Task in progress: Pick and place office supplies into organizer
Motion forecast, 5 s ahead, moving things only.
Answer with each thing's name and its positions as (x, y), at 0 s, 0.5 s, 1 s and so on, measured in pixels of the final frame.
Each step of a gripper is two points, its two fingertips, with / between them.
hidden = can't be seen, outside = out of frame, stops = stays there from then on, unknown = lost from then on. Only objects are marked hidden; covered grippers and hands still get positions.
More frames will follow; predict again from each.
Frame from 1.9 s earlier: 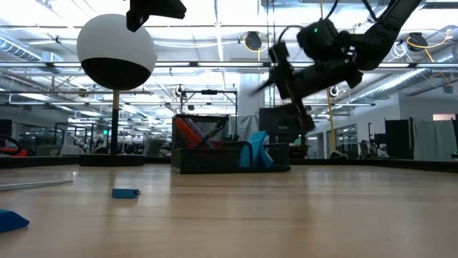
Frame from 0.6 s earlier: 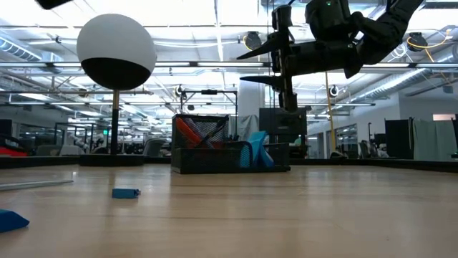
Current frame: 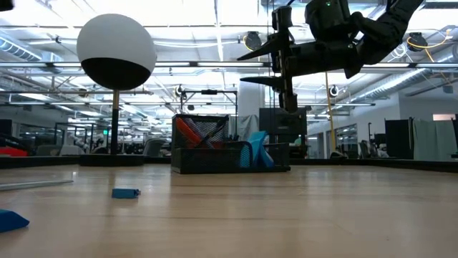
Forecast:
red-handled scissors: (32, 185) (32, 185) (32, 185) (32, 185) (32, 185) hidden (44, 196) (39, 181) (34, 113) (70, 23) (79, 1)
robot's right gripper: (240, 59)/(242, 76) (240, 61)/(243, 77) (242, 69)/(245, 85) (242, 68)/(245, 84) (243, 65)/(246, 82) (243, 65)/(246, 82) (243, 65)/(246, 82) (243, 65)/(246, 82) (242, 61)/(244, 77) (240, 2)/(235, 19) outside

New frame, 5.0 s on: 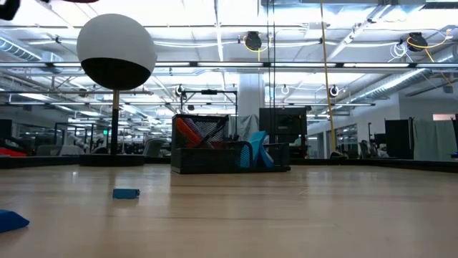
red-handled scissors: (79, 1) hidden (147, 1) (152, 1) (155, 1) (180, 2) (203, 4) (211, 6) (210, 17) (201, 44) (196, 68)
robot's left gripper: outside outside outside outside outside outside (164, 4)/outside (141, 15)/outside (138, 12)/outside stops
robot's right gripper: outside outside outside outside outside outside outside outside outside (213, 40)/(214, 42) (196, 58)/(196, 60)

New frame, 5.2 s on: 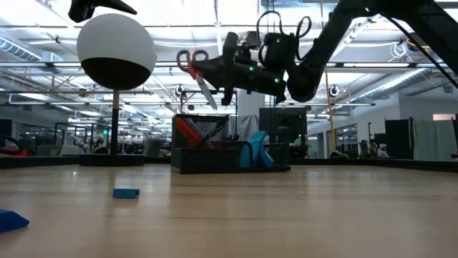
red-handled scissors: (197, 77) (188, 90) (182, 94) (181, 94) (184, 88) (186, 88) (188, 89) (189, 86) (190, 81) (189, 72) (194, 77)
robot's left gripper: (139, 12)/outside (139, 12)/outside (143, 18)/(149, 5) (142, 24)/(149, 12) (166, 53)/(172, 40) (163, 68)/(169, 56) (161, 79)/(167, 71) (172, 75)/(176, 66) (183, 64)/(183, 63) (179, 55)/(179, 54) (190, 59)/(190, 58)
robot's right gripper: (196, 65)/(197, 67) (193, 80)/(193, 82) (184, 84)/(183, 86) (183, 86)/(182, 88) (184, 80)/(184, 82) (187, 74)/(186, 76) (187, 74)/(186, 76) (187, 73)/(186, 75) (188, 70)/(186, 78) (201, 48)/(197, 57) (217, 2)/(213, 12)

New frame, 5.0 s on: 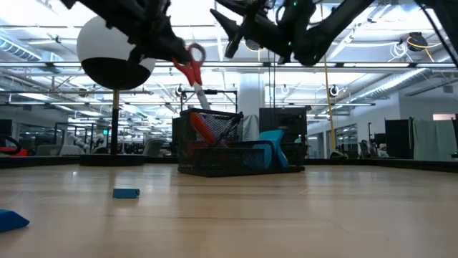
red-handled scissors: (194, 77) (213, 99) (201, 106) stops
robot's left gripper: (190, 59)/(190, 58) (212, 87)/(213, 87) (208, 90)/(215, 80) (185, 24)/(188, 3) (142, 4)/outside outside outside outside outside outside (125, 34)/(155, 11)
robot's right gripper: (217, 2)/(213, 12) outside outside outside outside outside outside outside outside stops

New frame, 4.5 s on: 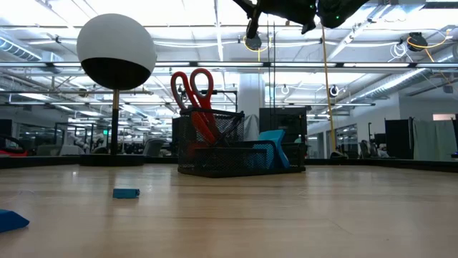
robot's left gripper: outside (125, 34)/(155, 11) (126, 84)/(168, 63) (79, 104)/(133, 87) (124, 120)/(181, 107) (96, 136)/(153, 127) (102, 159)/(162, 150) (89, 210)/(155, 204) (105, 209)/(164, 204) (98, 206)/(153, 204) (90, 226)/(150, 225)

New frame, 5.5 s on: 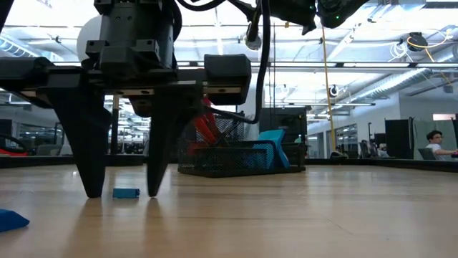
small blue USB drive: (126, 193) (125, 194) (132, 194) (188, 140) (226, 59) (238, 75) (233, 92) (222, 97) (221, 100) (222, 101) (224, 132)
robot's left gripper: (92, 229)/(146, 227) (122, 228)/(133, 227) (133, 222)/(148, 221) (185, 149)/(197, 145) (224, 67)/(233, 60) (238, 77)/(245, 73) (232, 94)/(238, 91) (222, 99)/(228, 97) (220, 102)/(226, 100) (221, 104)/(226, 101) (220, 104)/(230, 100)

